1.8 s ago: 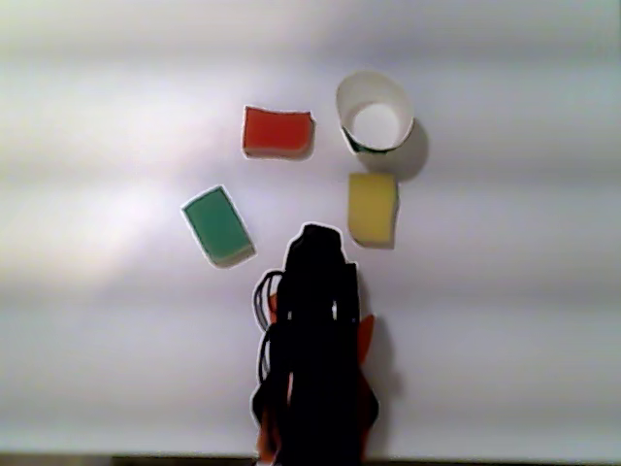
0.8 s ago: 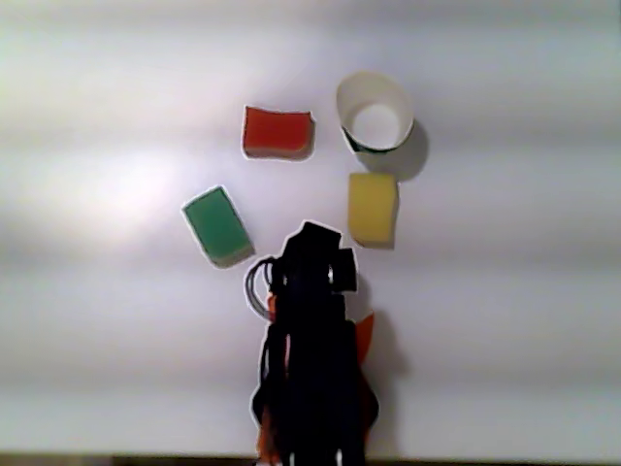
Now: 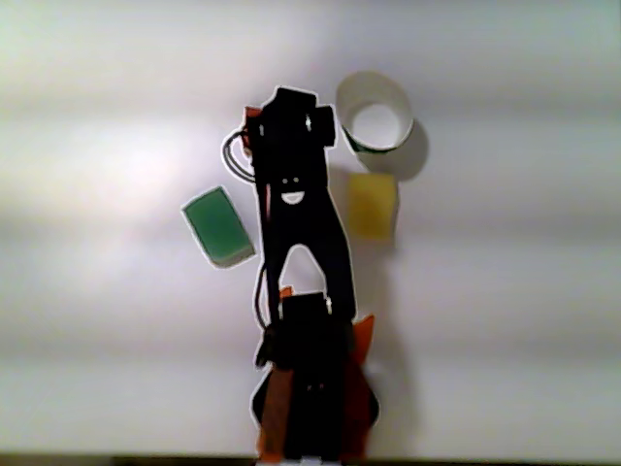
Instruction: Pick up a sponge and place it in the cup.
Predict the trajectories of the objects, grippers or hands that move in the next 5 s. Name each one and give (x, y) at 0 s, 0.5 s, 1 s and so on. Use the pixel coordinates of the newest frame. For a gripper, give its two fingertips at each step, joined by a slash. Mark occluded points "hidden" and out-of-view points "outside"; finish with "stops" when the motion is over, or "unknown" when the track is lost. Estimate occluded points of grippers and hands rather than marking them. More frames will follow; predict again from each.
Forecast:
red sponge: (278, 133) (278, 133) (278, 133) (278, 133) hidden (271, 132) (284, 92) (327, 65) (369, 85) (369, 94) (370, 119)
black robot gripper: (295, 129)/(291, 158) (278, 107)/(277, 155) (280, 97)/(278, 155) (280, 101)/(280, 159) (283, 108)/(285, 159) (275, 116)/(278, 150) (286, 77)/(288, 109) (328, 49)/(326, 83) (370, 70)/(365, 102) (370, 76)/(365, 112) (368, 68)/(362, 118)

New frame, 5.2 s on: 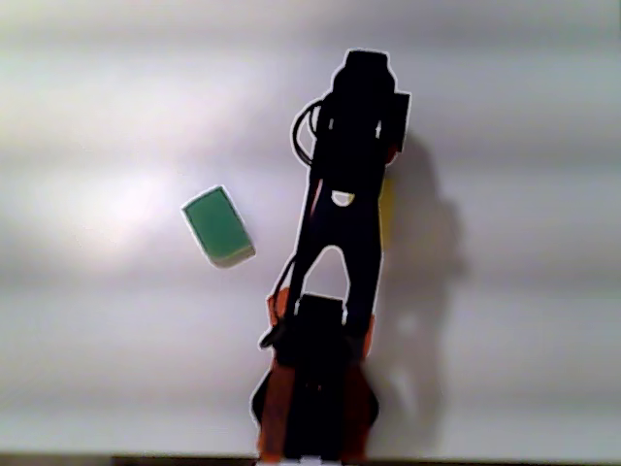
black robot gripper: (368, 64)/(362, 120) (351, 114)/(347, 154) (334, 164)/(332, 188) (325, 210)/(323, 220) (324, 231)/(322, 240) (325, 237)/(323, 245) stops

